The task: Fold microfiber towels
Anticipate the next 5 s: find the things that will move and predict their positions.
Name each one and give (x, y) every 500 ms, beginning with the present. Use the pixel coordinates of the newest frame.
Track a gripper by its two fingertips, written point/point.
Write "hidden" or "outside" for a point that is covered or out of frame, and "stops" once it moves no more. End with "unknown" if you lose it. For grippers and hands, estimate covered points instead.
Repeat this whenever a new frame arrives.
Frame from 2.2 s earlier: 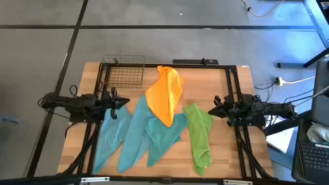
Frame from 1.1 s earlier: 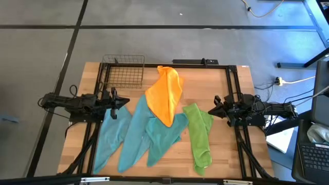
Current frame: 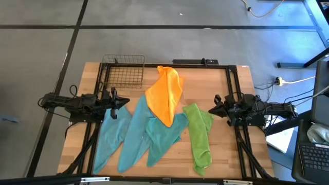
green microfiber towel: (199, 136) (199, 136) (199, 136) (199, 136) (199, 136) (199, 136) (200, 136) (202, 132) (211, 113) (212, 111) (213, 108)
robot's left gripper: (130, 100)/(130, 101) (128, 92)/(128, 92) (117, 83)/(117, 83) (111, 82)/(110, 82) (111, 80)/(111, 81) (125, 81)/(125, 82) (137, 88)/(137, 88) (137, 93)/(137, 94) (137, 99)/(137, 100) stops
robot's right gripper: (209, 111)/(209, 111) (210, 84)/(210, 84) (180, 66)/(180, 66) (166, 71)/(166, 70) (168, 96)/(169, 94) (176, 110)/(178, 105) (197, 125)/(201, 120) (200, 127)/(202, 122) (213, 100)/(217, 96) (177, 101)/(179, 96) (170, 123)/(169, 116)

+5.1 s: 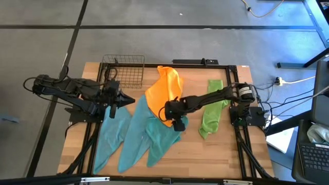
orange microfiber towel: (165, 95) (165, 95) (165, 97) (160, 103) (139, 114) (137, 113) stops
teal microfiber towel: (164, 135) (164, 135) (160, 136) (152, 137) (133, 133) (130, 130) (131, 132) (130, 131) stops
robot's left gripper: (135, 101)/(135, 102) (133, 106)/(133, 107) (133, 106)/(133, 106) (130, 100)/(130, 101) (108, 77)/(108, 77) (110, 78)/(109, 79) (115, 82)/(114, 82) (128, 92)/(128, 92) (140, 103)/(140, 103) (150, 96)/(150, 96) (150, 97)/(150, 98)
robot's right gripper: (171, 123)/(170, 115) (172, 124)/(171, 117) (172, 125)/(172, 121) (145, 119)/(145, 118) (119, 117)/(119, 116) (120, 113)/(120, 112) (129, 114)/(129, 107) (161, 112)/(161, 106) (187, 111)/(189, 106) (204, 124)/(208, 119) (199, 124)/(205, 121)

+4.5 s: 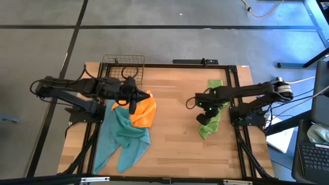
green microfiber towel: (213, 108) (214, 108) (214, 109) (207, 110) (190, 107) (180, 105) (179, 104) (178, 105) (178, 105) (175, 106) (175, 106)
robot's left gripper: (150, 96)/(150, 96) (150, 97)/(150, 98) (143, 101)/(143, 101) (132, 95)/(132, 95) (128, 93)/(128, 94) (127, 93)/(127, 94) (128, 90)/(128, 90) (127, 88)/(128, 89) (128, 89)/(128, 89) (127, 93)/(127, 93) (128, 92)/(128, 92)
robot's right gripper: (204, 124)/(208, 119) (199, 124)/(205, 121) (204, 126)/(207, 124) (199, 124)/(199, 124) (167, 103)/(167, 103) (160, 90)/(160, 90) (165, 68)/(165, 68) (170, 74)/(170, 74) (190, 122)/(190, 122) (183, 116)/(185, 112) (158, 96)/(161, 93)

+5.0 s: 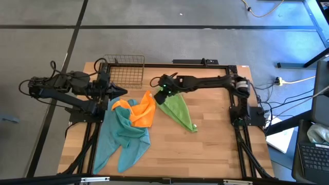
green microfiber towel: (175, 106) (175, 106) (175, 106) (177, 105) (181, 102) (182, 102) (182, 102) (182, 102) (182, 102) (184, 102) (182, 109)
robot's left gripper: (128, 92)/(128, 92) (128, 92)/(128, 92) (128, 91)/(128, 92) (128, 87)/(128, 88) (128, 86)/(128, 86) (128, 88)/(128, 89) (129, 90)/(129, 90) (129, 85)/(129, 85) (133, 84)/(133, 85) (143, 84)/(144, 85) (144, 84)/(144, 85)
robot's right gripper: (158, 96)/(161, 93) (156, 100)/(160, 96) (161, 98)/(161, 98) (175, 86)/(176, 86) (197, 80)/(197, 80) (197, 78)/(198, 76) (177, 82)/(179, 79) (171, 106)/(173, 103) (172, 110)/(173, 107) (166, 112)/(167, 110) (170, 118)/(170, 116)

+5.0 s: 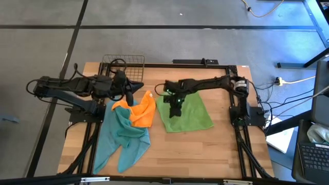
green microfiber towel: (182, 109) (183, 109) (183, 110) (186, 111) (189, 111) (192, 112) (194, 112) (196, 112) stops
robot's left gripper: (144, 84)/(144, 85) (142, 87)/(142, 87) (151, 99)/(151, 99) (160, 101)/(160, 101) (159, 108)/(160, 108) (159, 107)/(159, 107) (156, 110)/(156, 110) (146, 101)/(146, 101) (138, 98)/(138, 98) stops
robot's right gripper: (170, 118)/(170, 116) (163, 100)/(164, 98) (180, 109)/(181, 106) (183, 103)/(183, 101) (182, 109)/(182, 107) (196, 114)/(197, 111) (175, 101)/(176, 98) (168, 101)/(170, 98) (171, 102)/(174, 96) (178, 97)/(180, 93) (183, 97)/(184, 95)

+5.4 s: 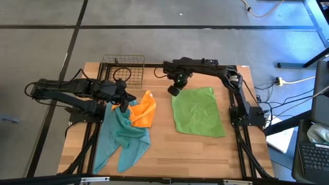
green microfiber towel: (197, 112) (198, 112) (198, 112) (198, 112) (199, 112) (199, 112) (196, 109) (191, 105) stops
robot's left gripper: (136, 98)/(136, 98) (136, 98)/(136, 98) (136, 98)/(136, 99) (136, 98)/(136, 99) (134, 97)/(134, 97) (133, 96)/(133, 96) (133, 96)/(133, 96) (133, 97)/(133, 97) (133, 97)/(133, 97) (134, 98)/(134, 98) (137, 89)/(137, 89)
robot's right gripper: (180, 90)/(180, 89) (169, 97)/(172, 93) (178, 97)/(180, 93) (176, 89)/(176, 89) (174, 95)/(177, 91) (183, 94)/(184, 92) (178, 88)/(178, 88) (169, 87)/(173, 84) (165, 81)/(169, 77) (170, 82)/(173, 78) (173, 83)/(175, 79)

